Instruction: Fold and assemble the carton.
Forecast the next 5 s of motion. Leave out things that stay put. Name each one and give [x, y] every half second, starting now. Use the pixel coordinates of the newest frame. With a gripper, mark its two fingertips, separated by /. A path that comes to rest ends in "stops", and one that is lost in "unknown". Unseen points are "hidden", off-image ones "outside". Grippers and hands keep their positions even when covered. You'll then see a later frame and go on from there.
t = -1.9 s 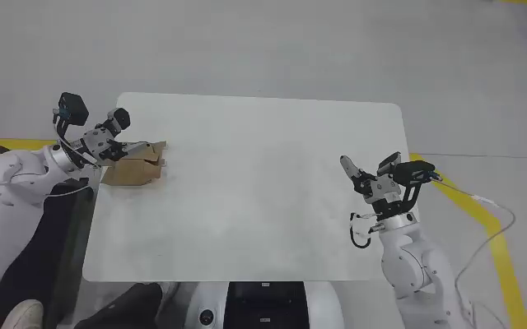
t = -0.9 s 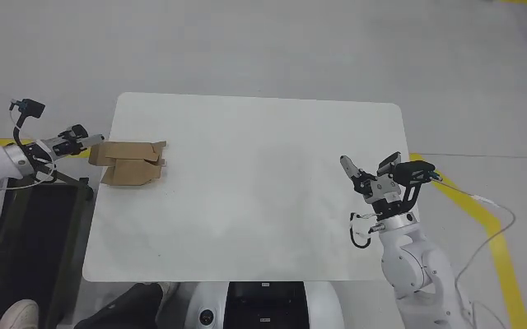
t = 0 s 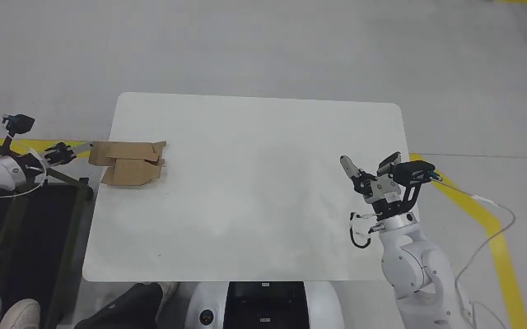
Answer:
brown cardboard carton: [131, 162] [131, 162] [131, 162] [133, 153] [157, 159] [182, 164] [202, 168] [205, 166] [215, 166] [222, 166] [226, 165]
robot's left gripper: [68, 150]/[91, 145] [78, 156]/[102, 143] [91, 154]/[105, 144] [94, 138]/[94, 138] [108, 105]/[108, 105] [160, 124]/[160, 124] [172, 128]/[172, 128] [172, 128]/[172, 128] [186, 126]/[186, 126] [193, 125]/[193, 125] [199, 127]/[198, 127]
robot's right gripper: [340, 159]/[386, 153] [340, 159]/[386, 153] [340, 159]/[386, 153] [340, 159]/[386, 153] [340, 159]/[386, 153] [340, 159]/[386, 153] [340, 159]/[386, 153] [332, 162]/[371, 154] [300, 172]/[308, 176] [265, 193]/[269, 193] [265, 193]/[268, 196]

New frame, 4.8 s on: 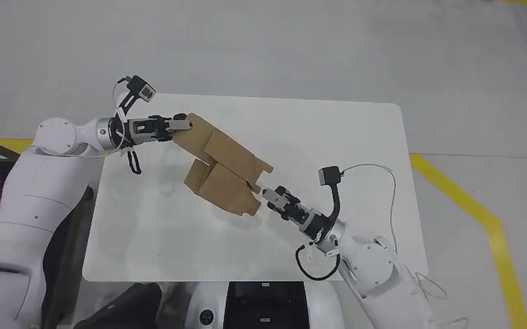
brown cardboard carton: [222, 166] [231, 164] [234, 161] [235, 163] [234, 164] [232, 165] [232, 171] [234, 180] [235, 187] [231, 188] [227, 191]
robot's left gripper: [193, 125]/[193, 125] [202, 125]/[202, 125] [204, 126]/[204, 126] [206, 125]/[206, 125] [204, 123]/[204, 123] [203, 123]/[203, 123] [195, 127]/[188, 119] [197, 156]/[179, 151] [201, 172]/[186, 166] [206, 176]/[195, 168] [206, 180]/[193, 171]
robot's right gripper: [265, 193]/[269, 193] [257, 198]/[256, 201] [264, 195]/[258, 198] [258, 195]/[255, 197] [256, 188]/[255, 192] [250, 191]/[250, 191] [252, 190]/[252, 190] [251, 196]/[251, 196] [249, 194]/[249, 194] [246, 195]/[246, 195] [244, 198]/[243, 198]

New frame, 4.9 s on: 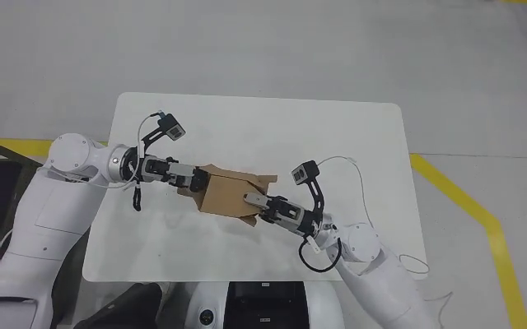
brown cardboard carton: [227, 192] [226, 190] [228, 189] [228, 187] [221, 184] stops
robot's left gripper: [207, 181]/[193, 171] [207, 180]/[191, 170] [213, 190]/[193, 174] [214, 191]/[192, 173] [213, 187]/[188, 166] [217, 185]/[210, 176] [218, 186]/[218, 185] [219, 186]/[219, 186] [221, 185]/[221, 185] [224, 186]/[224, 186] [224, 190]/[224, 190]
robot's right gripper: [245, 196]/[244, 196] [241, 200]/[241, 200] [248, 191]/[248, 191] [247, 189]/[247, 189] [244, 191]/[244, 191] [241, 191]/[241, 191] [242, 189]/[242, 190] [256, 177]/[245, 187] [271, 176]/[247, 192] [258, 181]/[235, 194] [252, 180]/[229, 193]

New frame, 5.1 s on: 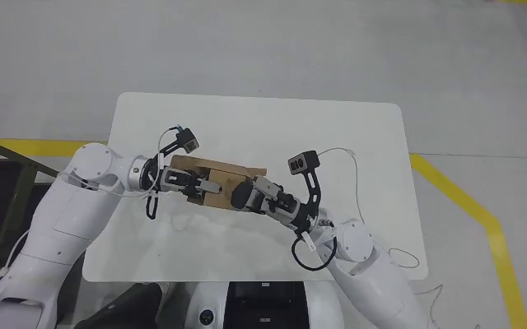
brown cardboard carton: [219, 183] [213, 180] [213, 179] [213, 181] [218, 191] [224, 207] [219, 201] [211, 185] [217, 182] [224, 181] [224, 182]
robot's left gripper: [222, 190]/[222, 190] [212, 183]/[212, 183] [213, 182]/[213, 181] [213, 183]/[213, 183] [215, 191]/[215, 190] [221, 211]/[221, 211] [215, 204]/[215, 204] [202, 181]/[201, 180] [209, 182]/[209, 182] [215, 177]/[215, 176] [217, 179]/[217, 178]
robot's right gripper: [258, 180]/[234, 191] [267, 182]/[241, 196] [249, 193]/[225, 208] [257, 191]/[232, 204] [270, 181]/[242, 194] [281, 172]/[250, 182] [286, 169]/[254, 179] [276, 174]/[265, 186] [254, 192]/[250, 203] stops

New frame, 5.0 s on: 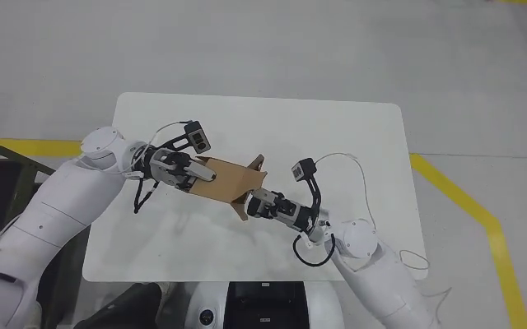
brown cardboard carton: [224, 182] [226, 184] [224, 186] [222, 187] [220, 187] [218, 186] [217, 185] [217, 188] [218, 192] [218, 197] [217, 201]
robot's left gripper: [217, 179]/[217, 178] [218, 180]/[218, 179] [219, 176]/[218, 176] [223, 179]/[222, 178] [219, 173]/[218, 173] [218, 165]/[218, 165] [220, 169]/[220, 168] [221, 184]/[221, 184] [221, 183]/[220, 183] [221, 188]/[221, 188] [222, 192]/[222, 192]
robot's right gripper: [255, 190]/[247, 201] [247, 195]/[242, 206] [241, 198]/[238, 208] [235, 197]/[234, 208] [255, 189]/[246, 199] [279, 194]/[248, 205] [270, 197]/[237, 207] [271, 196]/[237, 206] [284, 190]/[246, 198] [322, 163]/[278, 174] [311, 175]/[266, 186]

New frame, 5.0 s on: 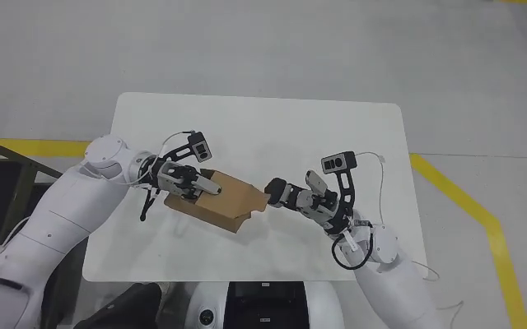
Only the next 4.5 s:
robot's right gripper: [311, 175]/[266, 186] [294, 192]/[248, 203] [286, 189]/[243, 202] [286, 187]/[242, 200] [301, 177]/[274, 178] [263, 184]/[266, 179] [255, 199]/[270, 171] [256, 205]/[278, 161] [255, 199]/[279, 156] [248, 210]/[275, 167]

